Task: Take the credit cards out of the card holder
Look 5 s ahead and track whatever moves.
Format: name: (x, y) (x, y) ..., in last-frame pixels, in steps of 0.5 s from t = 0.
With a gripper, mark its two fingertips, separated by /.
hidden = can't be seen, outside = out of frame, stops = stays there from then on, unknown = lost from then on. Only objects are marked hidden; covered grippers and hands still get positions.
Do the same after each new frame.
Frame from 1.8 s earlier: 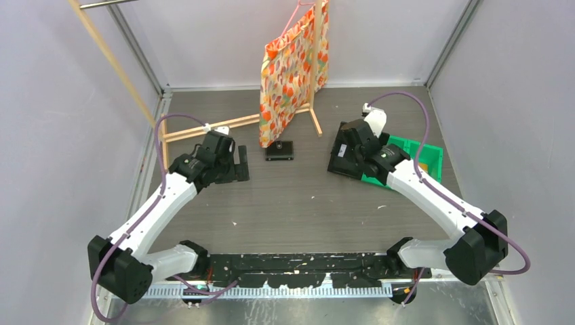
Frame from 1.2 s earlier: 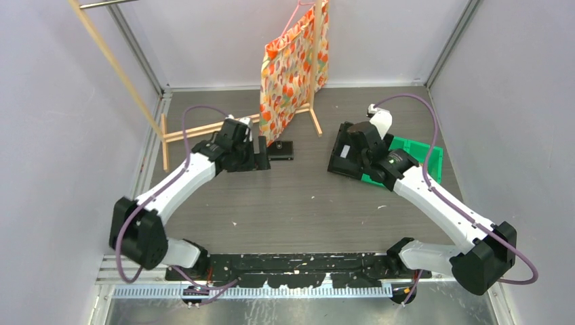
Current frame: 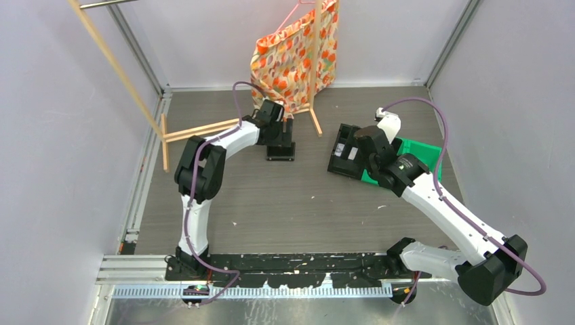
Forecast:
black card holder: (280, 152) (281, 166) (290, 154) (290, 154) (287, 153) (287, 158) (290, 178) (289, 199) stops
orange patterned cloth on hanger: (294, 60) (293, 71) stops
robot's left gripper: (271, 144)/(291, 145) (281, 187)/(301, 189) (259, 170)/(281, 169) (226, 171)/(247, 164) (221, 175)/(243, 168) (223, 176)/(244, 169) (241, 193)/(262, 188) (269, 195)/(282, 195) (279, 196)/(291, 196) (286, 196)/(293, 196) (286, 194)/(287, 194)
robot's right gripper: (349, 149)/(376, 157) (345, 150)/(372, 158) (320, 157)/(346, 161) (293, 151)/(308, 152) (289, 154)/(303, 157) (291, 156)/(291, 156) (303, 185)/(303, 185) (297, 199)/(298, 199) stops

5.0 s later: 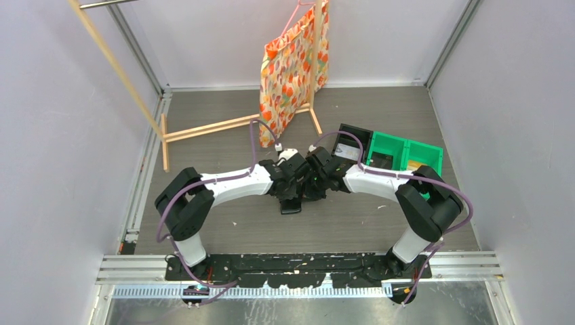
black card holder: (290, 199) (287, 200) (285, 200) (294, 200) (295, 200) (289, 200) (284, 201) (280, 202) stops
robot's left gripper: (286, 194)/(287, 194) (272, 192)/(273, 192) (265, 200)/(266, 200) (280, 189)/(281, 189) (271, 191)/(272, 191) (255, 201)/(256, 201) (241, 201)/(242, 201) (233, 191)/(242, 189) (238, 180)/(248, 177) (267, 183)/(276, 180) (261, 198)/(268, 196)
robot's right gripper: (299, 200)/(300, 200) (301, 201)/(301, 201) (307, 196)/(318, 198) (288, 193)/(304, 192) (288, 195)/(304, 194) (297, 190)/(311, 191) (300, 196)/(308, 197) (297, 200)/(303, 200) stops

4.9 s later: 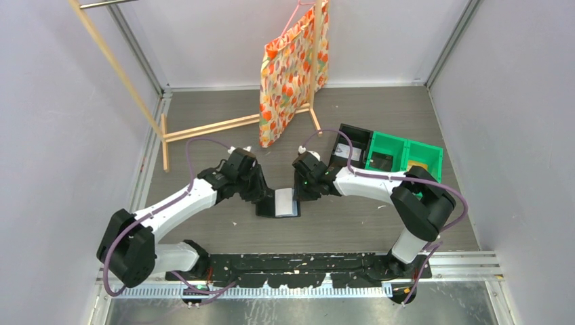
robot's left gripper: (264, 196)/(271, 194) (261, 200)/(267, 198) (250, 196)/(257, 194) (242, 197)/(256, 191) (246, 191)/(257, 185) (268, 185)/(278, 180) (266, 191)/(275, 186) (260, 195)/(270, 190) (257, 194)/(267, 189) (246, 195)/(261, 186) (248, 209)/(260, 201)
robot's right gripper: (295, 199)/(301, 199) (288, 202)/(293, 201) (278, 203)/(284, 202) (270, 203)/(275, 203) (270, 201)/(275, 201) (295, 189)/(300, 188) (295, 197)/(299, 197) (287, 201)/(290, 200) (277, 202)/(281, 202) (264, 201)/(268, 201) (264, 202)/(267, 201)

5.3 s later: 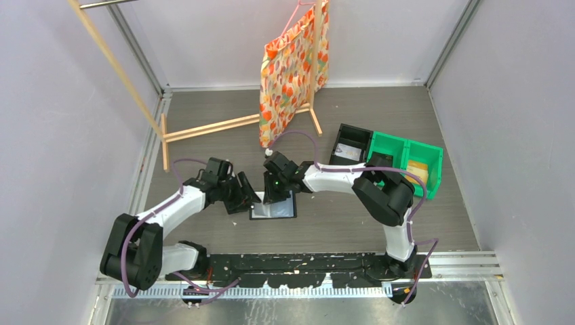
robot's right gripper: (265, 203)/(268, 203) (271, 198)/(275, 198) (282, 199)/(290, 200) (278, 201)/(287, 201) (276, 200)/(281, 200) (268, 198)/(273, 198) (260, 202)/(264, 202) (266, 200)/(268, 200) (268, 203)/(270, 203) (273, 203)/(275, 203) (275, 203)/(277, 203)

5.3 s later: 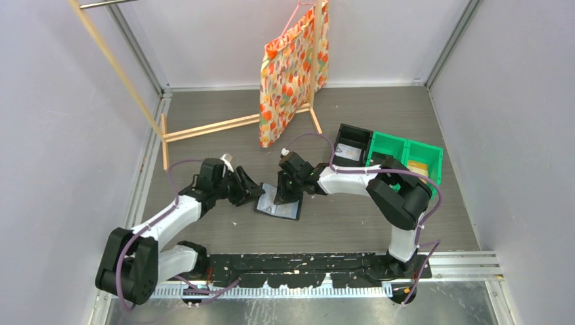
black card holder: (278, 202) (278, 202) (279, 202) (285, 202) (286, 200) (289, 194) (292, 191) (293, 190) (294, 188) (294, 185) (293, 183)
white credit card: (268, 199) (268, 199) (269, 199) (274, 198) (274, 198) (278, 192) (281, 189) (283, 188) (283, 186) (283, 182) (282, 181)
robot's left gripper: (257, 197)/(264, 191) (249, 200)/(263, 191) (255, 209)/(266, 200) (262, 204)/(267, 199) (268, 204)/(269, 203) (273, 196)/(273, 195) (276, 192)/(276, 192) (278, 190)/(278, 190) (278, 189)/(278, 189) (278, 186)/(278, 186) (275, 184)/(275, 184)
robot's right gripper: (276, 203)/(278, 203) (276, 203)/(278, 203) (276, 203)/(278, 203) (278, 204)/(280, 204) (278, 204)/(280, 204) (288, 186)/(294, 188) (280, 184)/(285, 190) (285, 182)/(290, 189) (284, 180)/(287, 186) (287, 178)/(287, 180) (288, 176)/(288, 176)

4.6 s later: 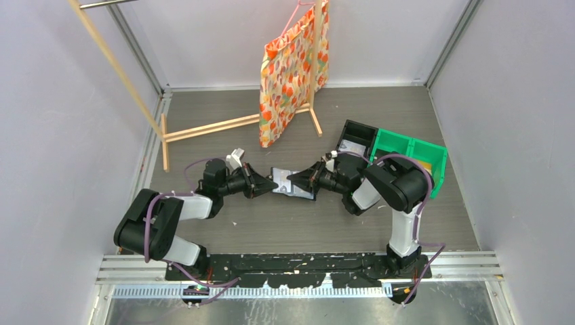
black card holder: (294, 184) (293, 183) (288, 186) (283, 186) (281, 185) (279, 187) (277, 190) (275, 190) stops
robot's left gripper: (277, 186)/(278, 185) (275, 183)/(275, 183) (269, 185)/(269, 185) (263, 184)/(263, 184) stops
robot's right gripper: (287, 178)/(287, 179) (287, 175)/(287, 175) (285, 179)/(285, 179) (288, 179)/(288, 179) (287, 178)/(287, 178) (283, 182)/(283, 182) (281, 183)/(281, 183) (279, 182)/(279, 182) (282, 187)/(282, 187) (290, 190)/(290, 190) (297, 179)/(297, 179)

